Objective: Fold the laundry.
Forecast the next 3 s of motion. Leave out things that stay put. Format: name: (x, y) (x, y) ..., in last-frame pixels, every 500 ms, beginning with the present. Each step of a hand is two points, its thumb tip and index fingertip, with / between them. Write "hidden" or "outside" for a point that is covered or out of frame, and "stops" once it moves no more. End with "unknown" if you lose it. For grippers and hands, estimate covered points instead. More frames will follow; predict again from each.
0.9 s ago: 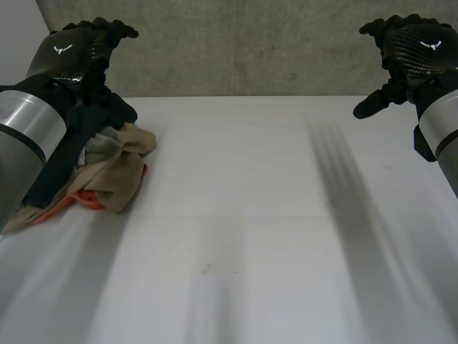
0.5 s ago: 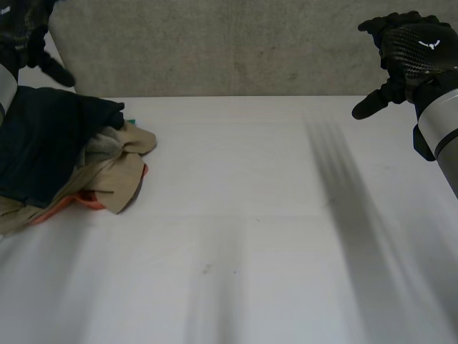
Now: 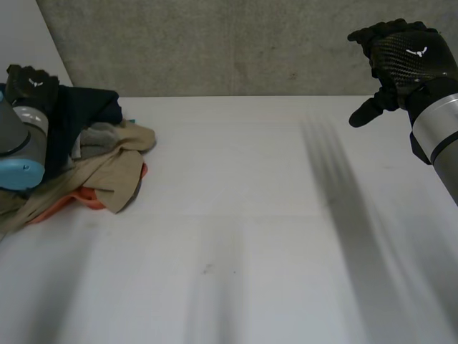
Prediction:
dark navy garment: (50, 136) (150, 135) (205, 201) (205, 201) (242, 183) (260, 168) (260, 168)
left robot hand: (63, 110)/(57, 81) (202, 83)/(205, 52) (186, 138)/(207, 101) (116, 174)/(132, 150) (165, 171)/(179, 145) (230, 183)/(253, 130) (155, 156)/(176, 116)
right robot hand: (352, 123)/(349, 38) (359, 110)/(357, 21) (339, 169)/(323, 104) (272, 226)/(258, 195) (303, 142)/(297, 110) (335, 122)/(318, 61) (270, 218)/(258, 179)

